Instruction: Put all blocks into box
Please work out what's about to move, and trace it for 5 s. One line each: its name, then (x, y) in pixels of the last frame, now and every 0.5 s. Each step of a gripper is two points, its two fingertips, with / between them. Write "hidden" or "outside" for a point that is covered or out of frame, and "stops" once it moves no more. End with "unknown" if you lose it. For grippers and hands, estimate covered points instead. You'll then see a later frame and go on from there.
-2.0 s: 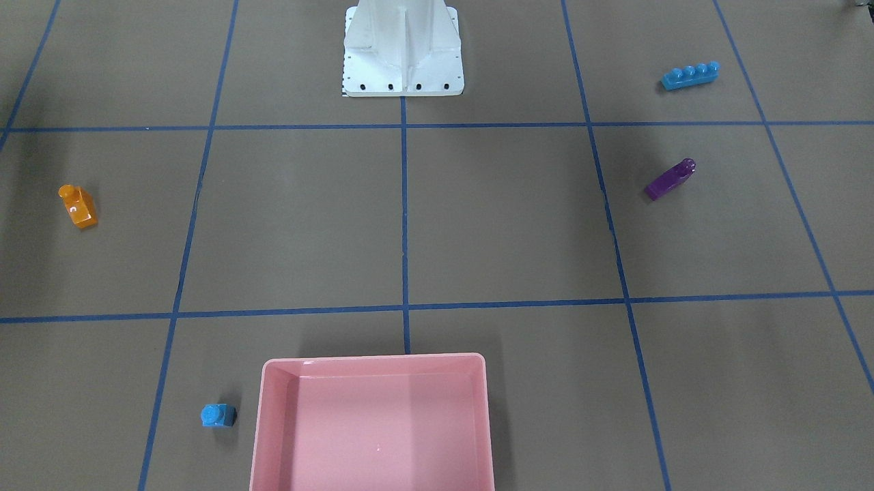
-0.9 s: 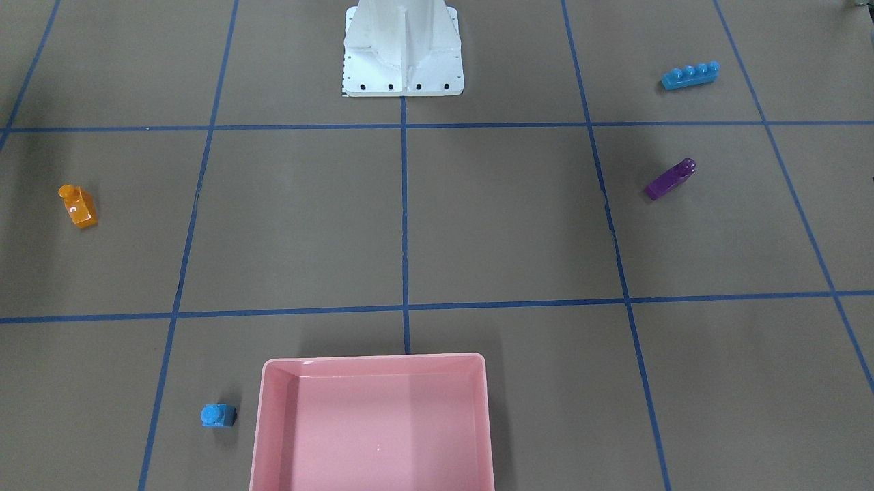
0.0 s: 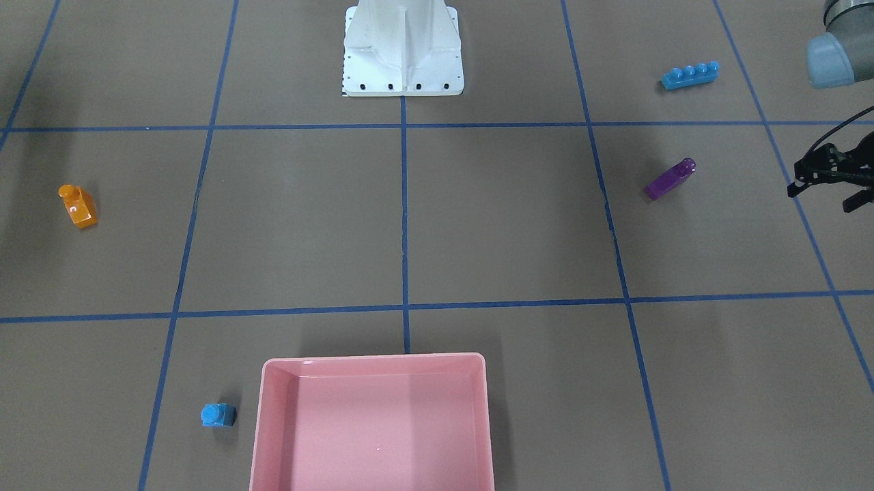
robot's left gripper: (843, 209)/(791, 194) (842, 207)/(790, 192) (842, 205)/(789, 190) (842, 203)/(788, 187) (841, 203)/(787, 186) (789, 200)/(739, 179) (714, 150)/(673, 126) (690, 108)/(660, 80) (685, 88)/(663, 61) (680, 83)/(661, 57) (685, 78)/(673, 61)
robot's right gripper: outside outside outside outside outside outside outside outside (44, 238)/(24, 241) (157, 295)/(135, 295) (233, 338)/(208, 337)

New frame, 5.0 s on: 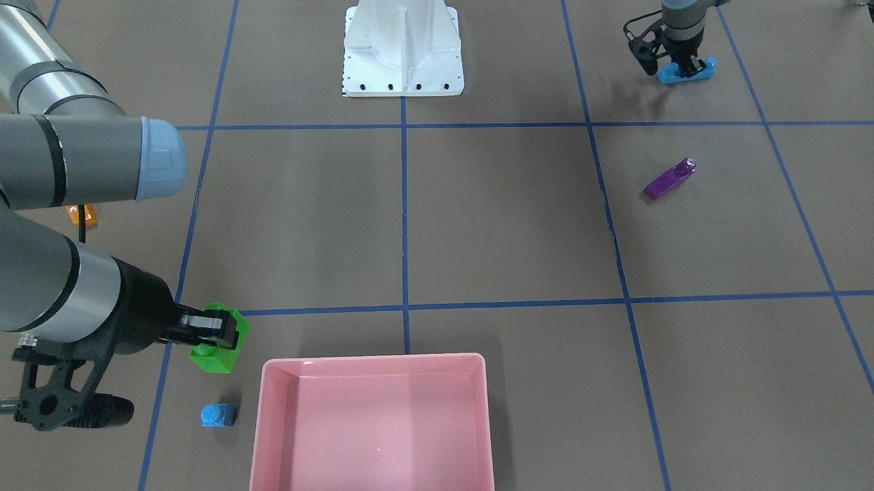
green block: (220, 340) (279, 382) (319, 398) (357, 411) (377, 417) stops
long blue block: (687, 72) (687, 79) (641, 134) (592, 195) (540, 275) (486, 378) (451, 453) (455, 462) stops
orange block: (78, 206) hidden hidden hidden (78, 206) (78, 206) (78, 206) (78, 206) (82, 212) (108, 258) (135, 305)
robot's left gripper: (686, 78)/(674, 62) (688, 82)/(680, 73) (659, 115)/(649, 107) (626, 185)/(611, 178) (535, 269)/(516, 264) (460, 388)/(438, 385) (480, 440)/(426, 434) (488, 438)/(415, 430) (485, 437)/(411, 428) (504, 407)/(435, 397) (619, 330)/(562, 310)
robot's right gripper: (234, 339)/(210, 338) (295, 384)/(271, 380) (337, 404)/(314, 399) (345, 396)/(287, 384) (227, 372)/(172, 366) (95, 316)/(44, 317) (46, 241)/outside (108, 199)/(61, 210) (103, 190)/(60, 203) (78, 190)/(61, 195) (120, 252)/(100, 255)

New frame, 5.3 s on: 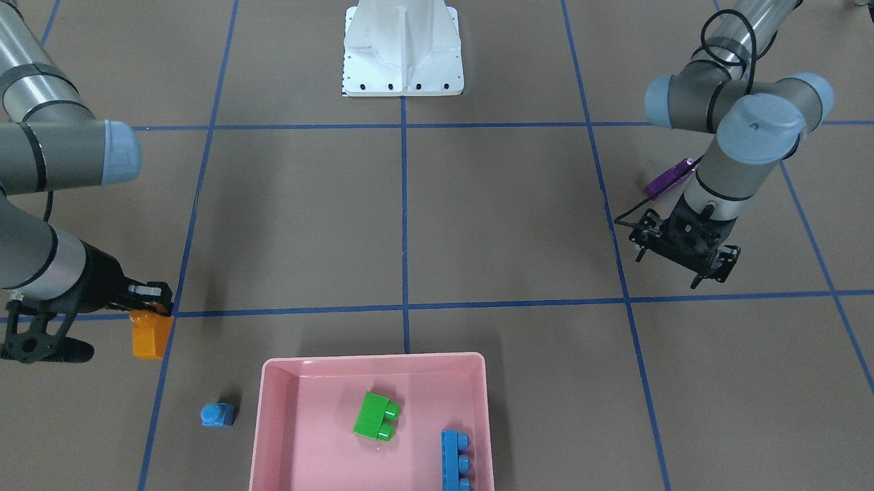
orange block: (150, 331) (221, 415) (260, 442) (282, 438) (304, 434) stops
purple block: (669, 179) (669, 179) (669, 178) (668, 177) (668, 176) (642, 199) (615, 225) (584, 260) (539, 329) (495, 399) (460, 424)
small blue block: (217, 415) (217, 415) (217, 415) (217, 415) (217, 415) (217, 415) (217, 415) (215, 417) (207, 429) (199, 441) (216, 456)
robot's left gripper: (686, 288)/(636, 264) (741, 226)/(697, 201) (719, 196)/(680, 170) (693, 181)/(660, 153) (678, 181)/(655, 160) (656, 195)/(642, 184) (621, 234)/(602, 222) (593, 261)/(572, 249) (570, 327)/(547, 316) (519, 403)/(494, 394) (472, 417)/(446, 408)
robot's right gripper: (166, 307)/(145, 307) (247, 395)/(224, 390) (313, 427)/(291, 418) (352, 418)/(309, 403) (332, 431)/(275, 412) (263, 442)/(204, 428) (219, 428)/(161, 421) (230, 418)/(175, 414) (234, 414)/(199, 412) (226, 427)/(205, 426) (220, 469)/(195, 468)

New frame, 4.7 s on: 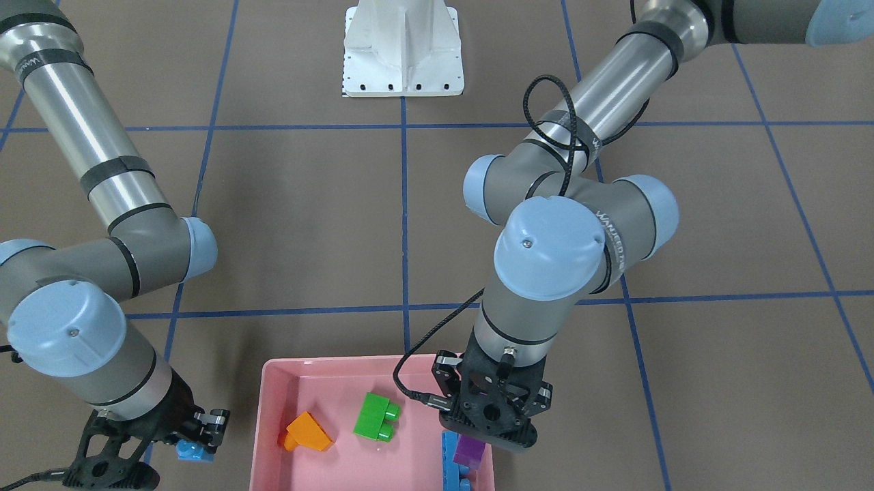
purple block: (472, 434) (449, 415) stops
small blue block: (195, 447) (236, 465) (300, 455) hidden hidden hidden hidden hidden hidden hidden hidden
robot's left gripper: (488, 419)/(464, 411) (490, 421)/(435, 404) (585, 442)/(514, 418) (775, 427)/(703, 405) outside/(851, 350) outside outside outside/(866, 172) outside/(864, 166) outside/(869, 162) outside
robot's right gripper: (214, 449)/(191, 449) (251, 468)/(226, 465) (310, 442)/(272, 437) (280, 412)/(218, 405) (40, 376)/outside outside outside outside outside outside outside

